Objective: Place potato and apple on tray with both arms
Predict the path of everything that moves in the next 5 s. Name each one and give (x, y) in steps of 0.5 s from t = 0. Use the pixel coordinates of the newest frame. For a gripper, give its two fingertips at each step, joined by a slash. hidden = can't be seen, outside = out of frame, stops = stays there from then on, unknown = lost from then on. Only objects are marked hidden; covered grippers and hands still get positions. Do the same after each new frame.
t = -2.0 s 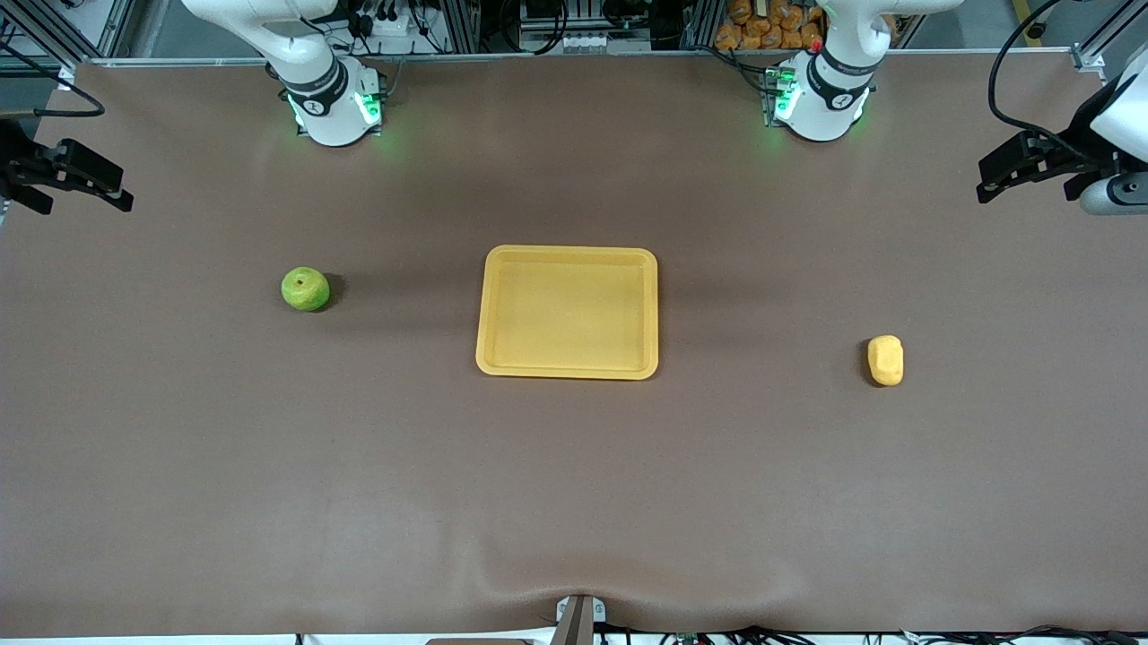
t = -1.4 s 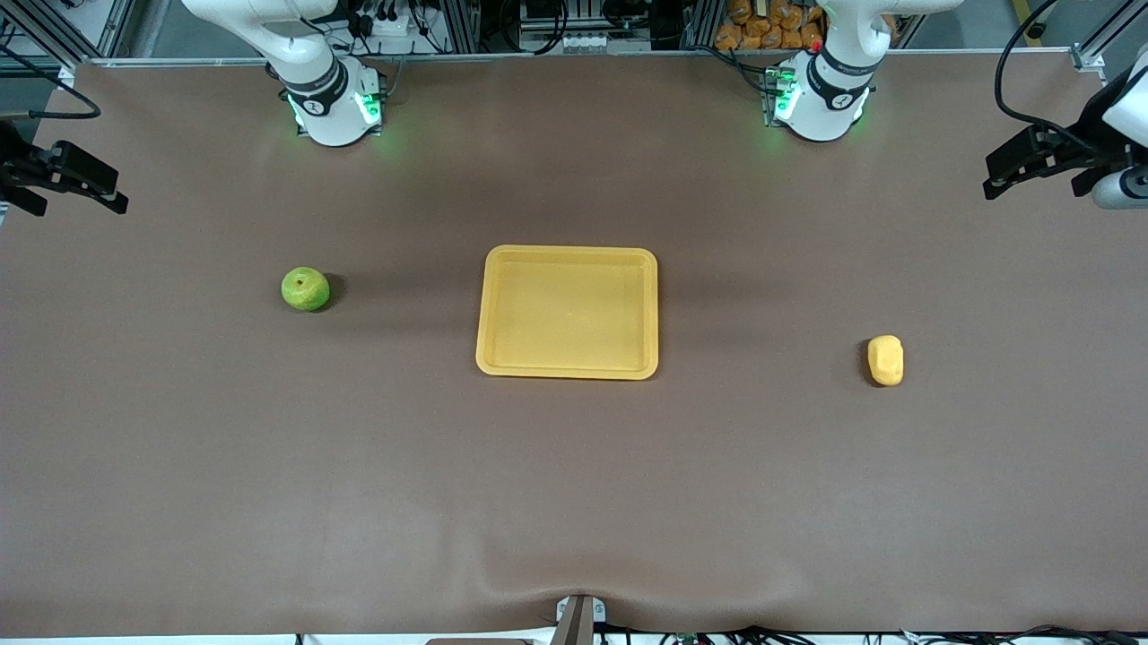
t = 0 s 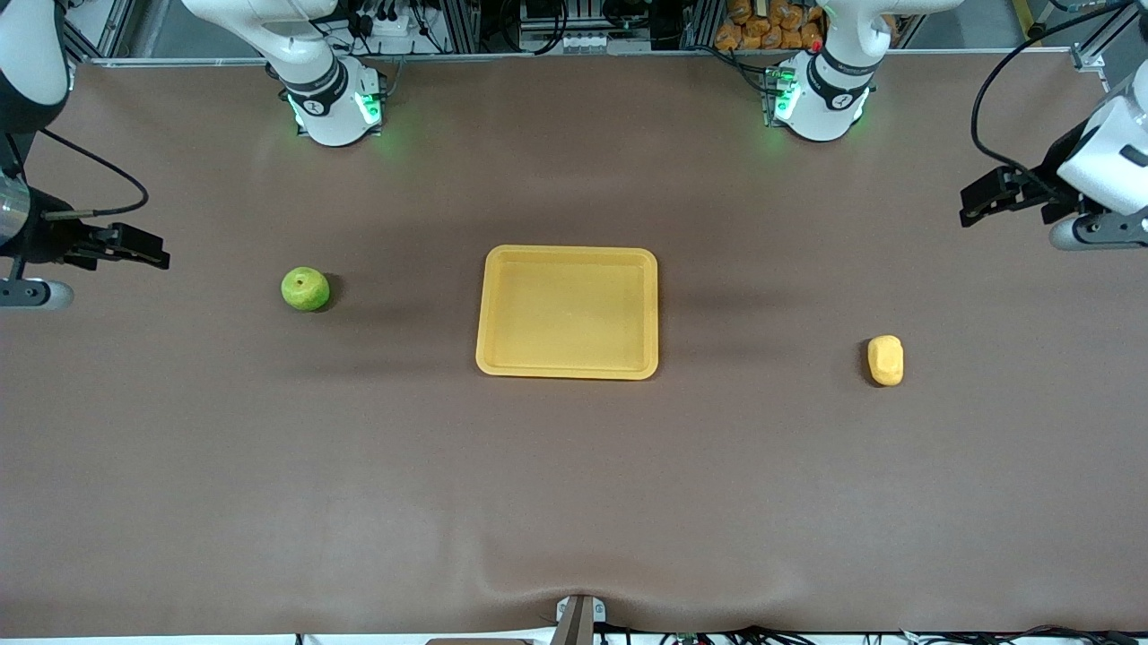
robot's left gripper: (971, 225)/(1049, 221) (948, 261)/(1019, 257) (915, 303)/(976, 299) (897, 331)/(953, 327) (887, 351)/(939, 347) (878, 355)/(929, 352) (880, 355)/(931, 354) (882, 362)/(932, 361) (879, 362)/(927, 361) (876, 364)/(917, 363) (880, 366)/(907, 366)
robot's right gripper: (99, 263)/(166, 262) (122, 277)/(185, 276) (140, 282)/(201, 281) (168, 276)/(226, 278) (198, 275)/(252, 276) (217, 273)/(269, 274) (238, 274)/(287, 275) (258, 279)/(305, 279) (273, 282)/(319, 282) stops

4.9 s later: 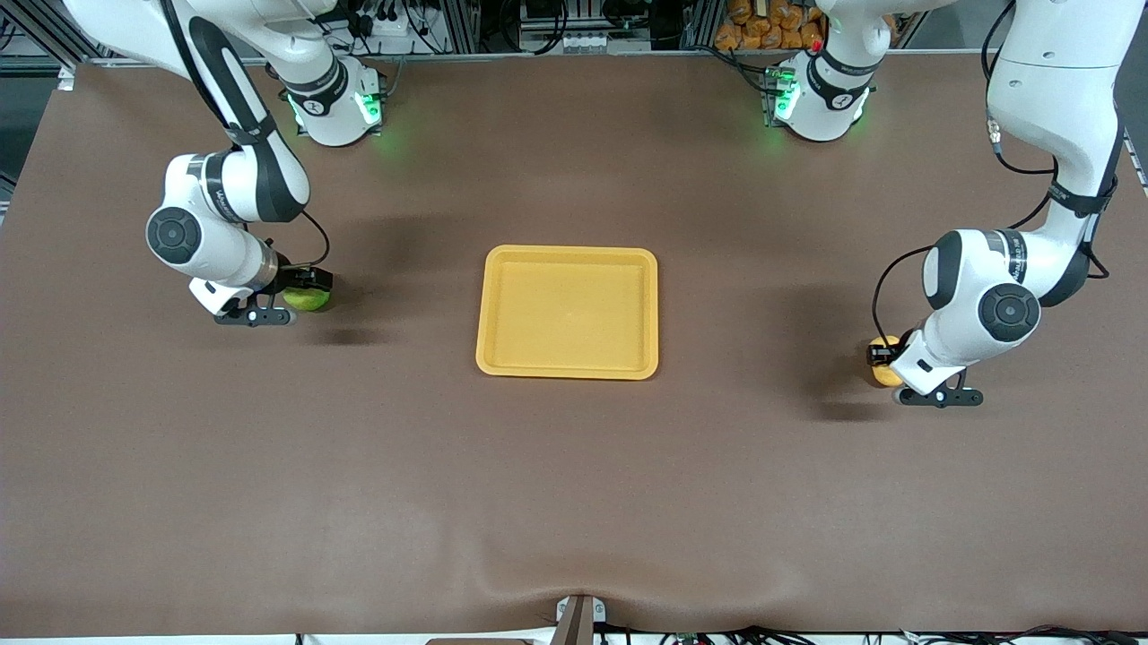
green apple: (305, 288) (305, 288) (301, 288) (297, 288) (291, 288) (286, 288) (312, 287) (344, 285) (372, 282) (412, 279) (450, 279)
yellow potato: (886, 362) (875, 369) (860, 368) (833, 363) (790, 354) (746, 345) hidden hidden hidden hidden hidden
robot's left gripper: (880, 366)/(907, 365) (867, 373)/(895, 374) (857, 374)/(885, 376) (826, 368)/(856, 370) (778, 362)/(807, 363) (740, 353)/(769, 352) (694, 343)/(723, 339) (633, 326)/(660, 321) (618, 321)/(644, 317) (621, 325)/(647, 321) (610, 332)/(657, 326)
robot's right gripper: (279, 286)/(324, 286) (275, 289)/(320, 289) (276, 290)/(316, 291) (279, 286)/(317, 286) (267, 283)/(308, 283) (259, 289)/(302, 288) (270, 296)/(314, 294) (313, 290)/(357, 289) (348, 283)/(393, 282) (391, 276)/(435, 277) (424, 275)/(466, 279)

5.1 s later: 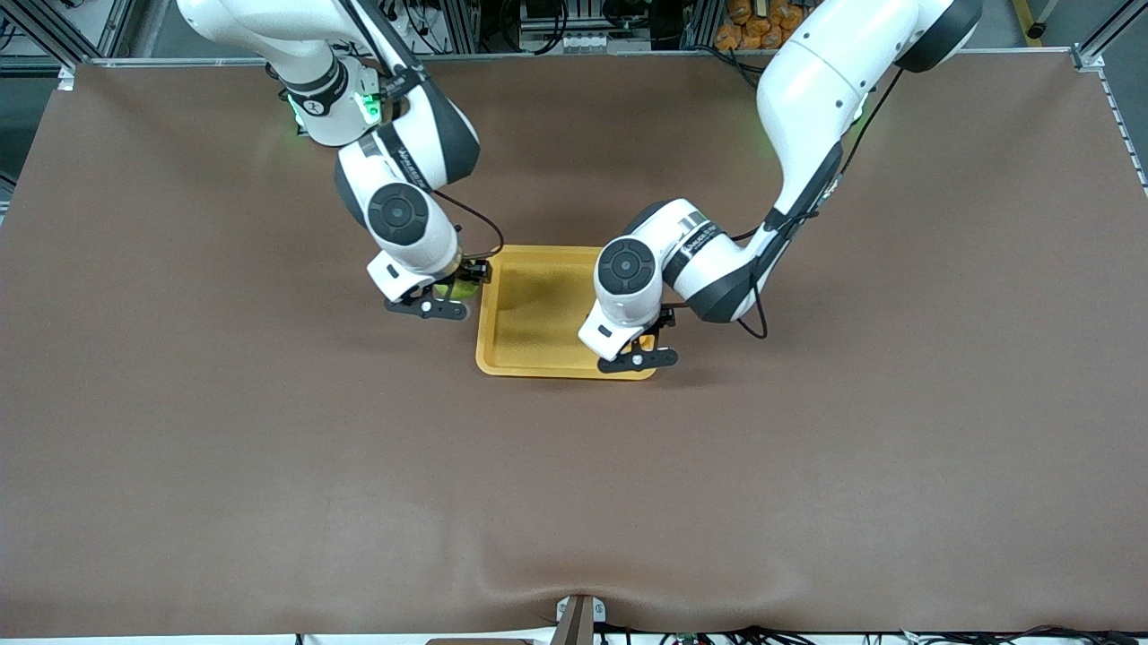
green apple: (459, 279) (488, 290) (505, 297) stops
robot's left gripper: (609, 336)/(657, 330) (689, 363)/(744, 348) (815, 371)/(878, 354) (903, 338)/(977, 331) (963, 322)/(1038, 316) (971, 286)/(1051, 281) (984, 250)/(1068, 244) (992, 200)/(1078, 200) (967, 177)/(1051, 179) stops
robot's right gripper: (434, 274)/(476, 280) (469, 281)/(510, 288) (487, 290)/(526, 297) (492, 295)/(530, 303) (490, 296)/(534, 306) (475, 292)/(522, 303) (436, 296)/(488, 310) (363, 302)/(418, 324) (278, 306)/(336, 328) (194, 297)/(257, 305) (102, 271)/(172, 277)

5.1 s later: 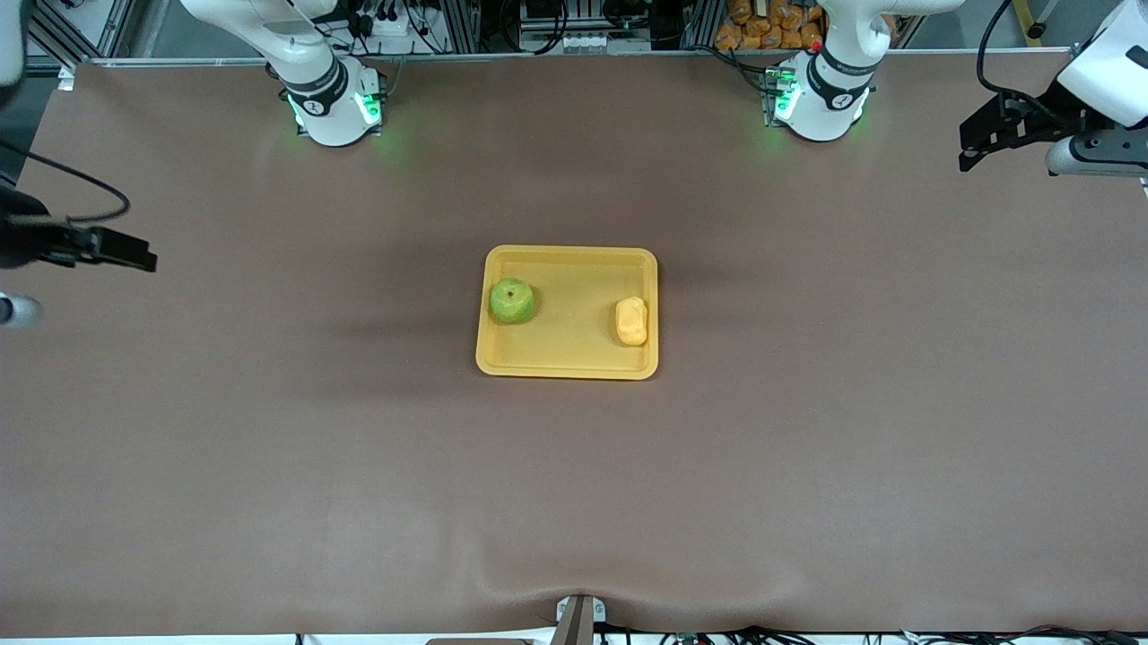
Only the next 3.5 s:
robot's right gripper: (82, 260)/(155, 265) (50, 216)/(126, 220) (38, 204)/(107, 209) (49, 206)/(119, 209) stops

